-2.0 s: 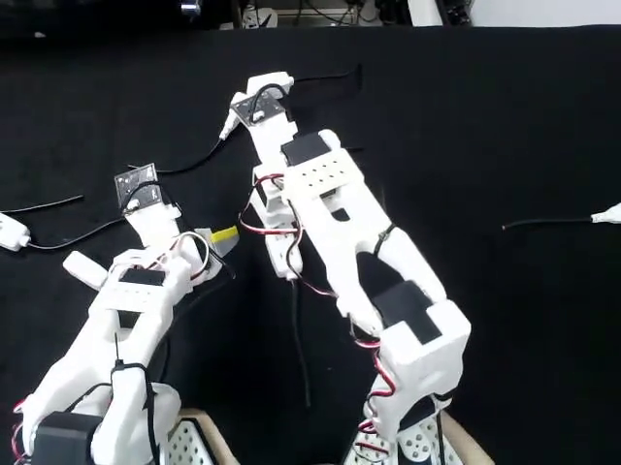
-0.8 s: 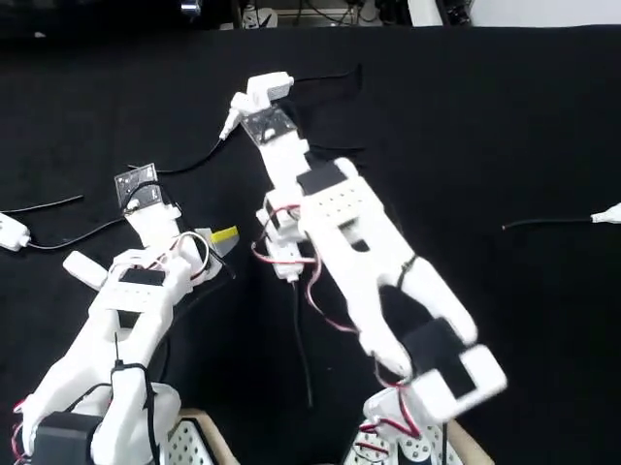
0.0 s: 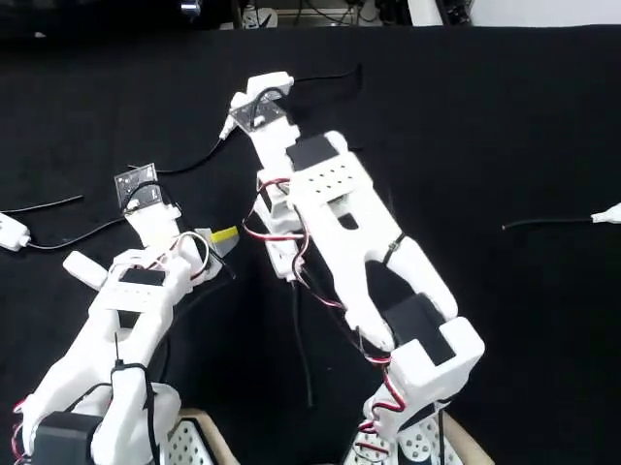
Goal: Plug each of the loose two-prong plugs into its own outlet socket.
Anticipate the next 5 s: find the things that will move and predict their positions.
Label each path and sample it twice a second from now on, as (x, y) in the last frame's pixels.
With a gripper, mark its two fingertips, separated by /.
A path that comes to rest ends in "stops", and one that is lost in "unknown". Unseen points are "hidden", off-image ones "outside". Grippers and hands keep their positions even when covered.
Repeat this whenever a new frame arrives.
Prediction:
left gripper: (180, 227)/(238, 230) (180, 227)/(238, 230) (180, 227)/(238, 230) (185, 224)/(243, 225) (197, 217)/(255, 215) (195, 216)/(252, 213) (197, 217)/(256, 216) (188, 214)/(246, 212) (173, 209)/(232, 206) stops
right gripper: (286, 241)/(304, 233) (281, 249)/(299, 239) (281, 250)/(298, 241) (280, 251)/(297, 241) (278, 252)/(295, 241) (280, 251)/(297, 240) (283, 247)/(300, 236) (290, 242)/(307, 232) (295, 237)/(313, 229) (296, 233)/(313, 226) (297, 229)/(314, 223)

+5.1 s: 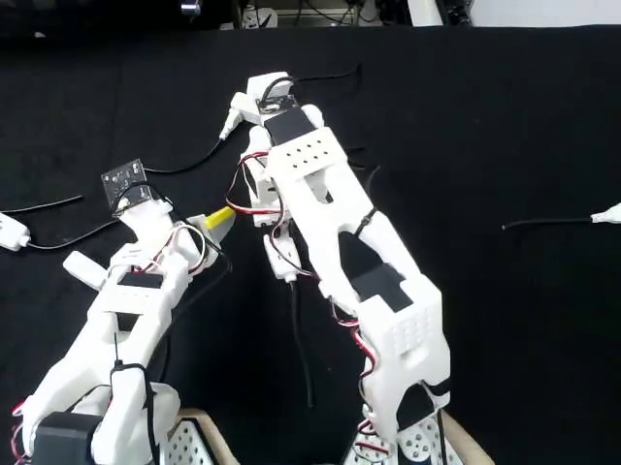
left gripper: (173, 209)/(235, 207) (173, 209)/(235, 207) (173, 209)/(234, 207) (173, 209)/(233, 205) (173, 208)/(232, 204) (180, 212)/(239, 209) stops
right gripper: (297, 229)/(314, 222) (295, 229)/(313, 223) (296, 232)/(313, 225) (291, 233)/(308, 226) (284, 234)/(301, 226) (276, 237)/(293, 226) (276, 239)/(292, 228) (278, 239)/(294, 228) (280, 237)/(297, 226) (308, 228)/(325, 220) (328, 222)/(346, 216)

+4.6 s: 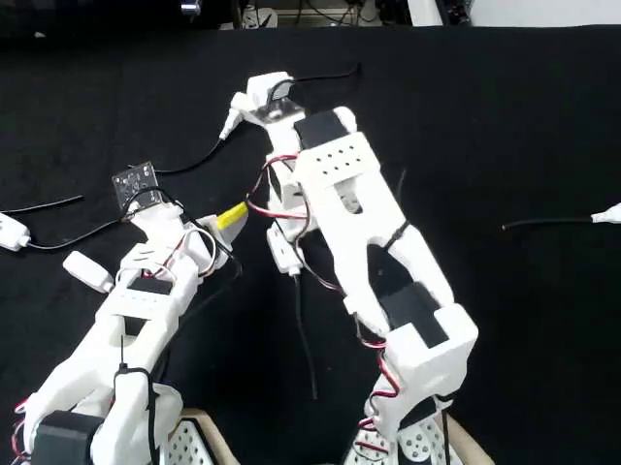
white two-prong plug with black cord: hidden hidden hidden (380, 222) hidden hidden hidden (321, 225) (309, 238) (316, 260) (305, 258)
left gripper: (185, 212)/(246, 203) (185, 212)/(246, 203) (185, 212)/(246, 203) (185, 212)/(245, 203) (185, 212)/(245, 203) (185, 212)/(245, 203) (186, 212)/(246, 204) (188, 212)/(246, 205) (223, 223)/(276, 221) (215, 202)/(270, 193) (219, 208)/(270, 205)
right gripper: (314, 226)/(332, 219) (331, 221)/(349, 215) (348, 217)/(366, 211) (365, 212)/(383, 207) (383, 205)/(402, 202) (401, 211)/(420, 209) (366, 215)/(385, 210) (306, 217)/(324, 209) (293, 232)/(310, 222) (300, 255)/(317, 243) (288, 254)/(304, 241)

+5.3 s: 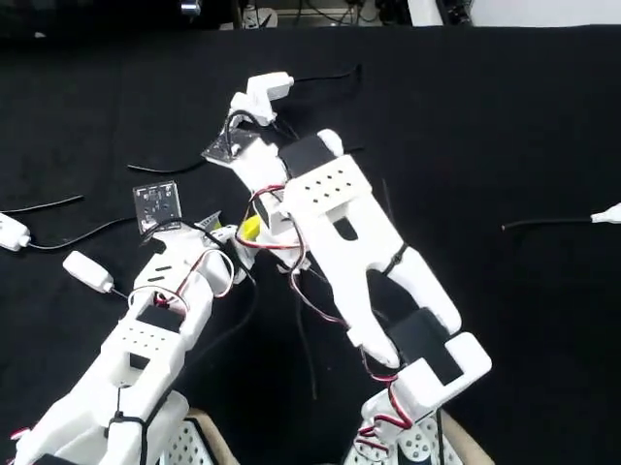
left gripper: (221, 211)/(271, 212) (222, 212)/(273, 211) (220, 214)/(274, 214) (215, 214)/(269, 205) (192, 212)/(245, 198) (192, 212)/(244, 198) (192, 212)/(244, 198) (192, 212)/(244, 198) (192, 212)/(244, 198) (193, 212)/(245, 198) (199, 211)/(251, 198)
right gripper: (280, 254)/(296, 240) (295, 242)/(311, 230) (304, 231)/(320, 219) (301, 232)/(317, 221) (306, 245)/(323, 234) (354, 259)/(373, 252) (331, 250)/(348, 241) (350, 210)/(369, 204) (349, 205)/(368, 199) (357, 206)/(376, 201) (345, 214)/(363, 207)

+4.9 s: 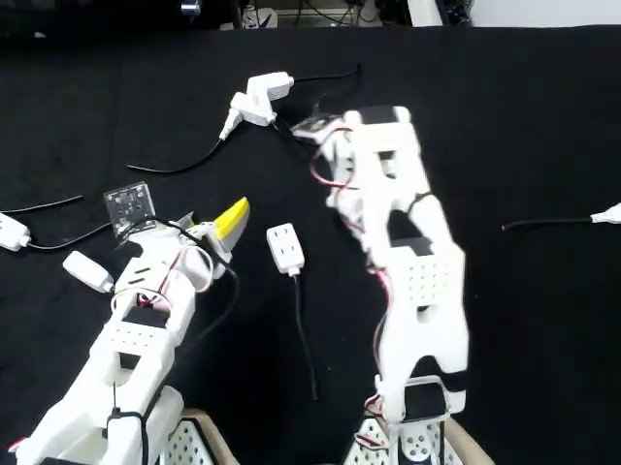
left gripper: (194, 212)/(246, 198) (216, 205)/(271, 201) (220, 204)/(273, 203) (223, 202)/(276, 205) (227, 201)/(278, 207) (227, 201)/(278, 207) (227, 201)/(278, 206) (227, 201)/(278, 206) (228, 201)/(279, 205) (182, 201)/(236, 192) (164, 201)/(218, 186)
right gripper: (358, 210)/(376, 204) (294, 228)/(310, 216) (294, 235)/(310, 223) (293, 243)/(309, 230) (293, 250)/(309, 237) (297, 246)/(312, 233) (300, 244)/(315, 232) (300, 244)/(315, 232) (312, 236)/(328, 225) (298, 232)/(315, 223) (291, 230)/(309, 222)

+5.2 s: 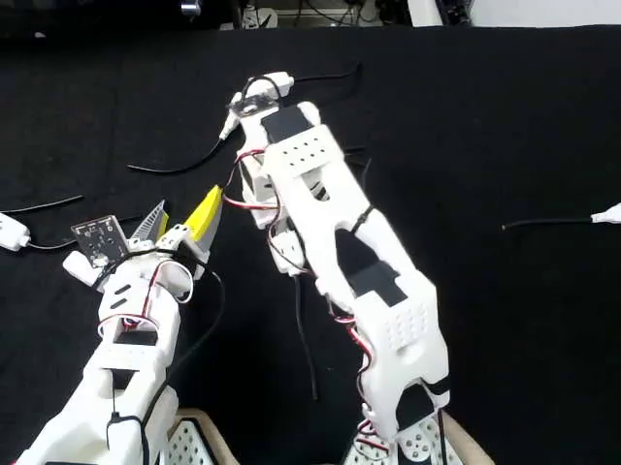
left gripper: (164, 201)/(218, 186) (168, 201)/(222, 187) (168, 201)/(222, 187) (169, 201)/(222, 187) (169, 201)/(222, 187) (169, 201)/(223, 187) (169, 201)/(223, 187) (176, 201)/(229, 195) (193, 202)/(244, 214) (200, 200)/(250, 216) (200, 197)/(249, 210)
right gripper: (291, 232)/(309, 223) (296, 234)/(313, 227) (294, 234)/(311, 226) (291, 234)/(309, 226) (291, 235)/(308, 226) (292, 235)/(310, 227) (294, 236)/(311, 227) (291, 236)/(308, 227) (280, 236)/(296, 225) (283, 236)/(299, 225) (286, 236)/(303, 226)

